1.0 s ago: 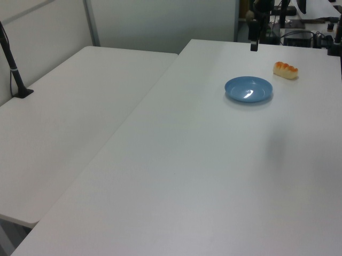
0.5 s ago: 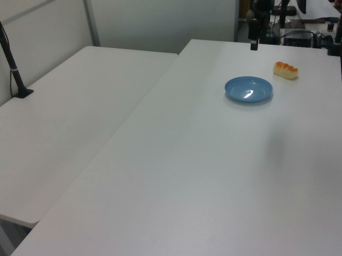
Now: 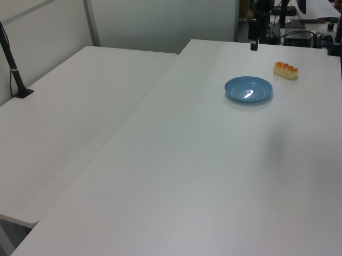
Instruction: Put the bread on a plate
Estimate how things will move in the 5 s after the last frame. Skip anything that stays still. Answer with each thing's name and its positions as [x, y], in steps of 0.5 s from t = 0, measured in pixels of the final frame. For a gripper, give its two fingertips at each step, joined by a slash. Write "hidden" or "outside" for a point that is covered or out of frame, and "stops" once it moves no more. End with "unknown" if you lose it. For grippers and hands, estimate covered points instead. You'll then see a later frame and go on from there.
bread roll: [285, 70] [285, 70] [285, 70] [285, 70] [285, 70] [285, 70] [285, 70] [285, 70] [285, 70] [270, 67] [249, 69]
gripper: [262, 40]/[254, 51] [261, 41]/[254, 52] [261, 37]/[253, 48] [263, 34]/[254, 44] [277, 28]/[266, 36] [286, 39]/[272, 46] [295, 57]/[281, 65] [292, 66]/[279, 74] [287, 71]/[282, 75] [271, 68]/[266, 71] [248, 71]/[242, 73]

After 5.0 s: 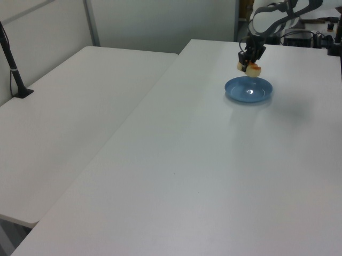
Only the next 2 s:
bread roll: [249, 68] [243, 80] [243, 88] stops
gripper: [249, 70]/[243, 72] [243, 81]/[237, 84] [249, 82]/[238, 87] [252, 79]/[238, 86] [253, 64]/[241, 72]

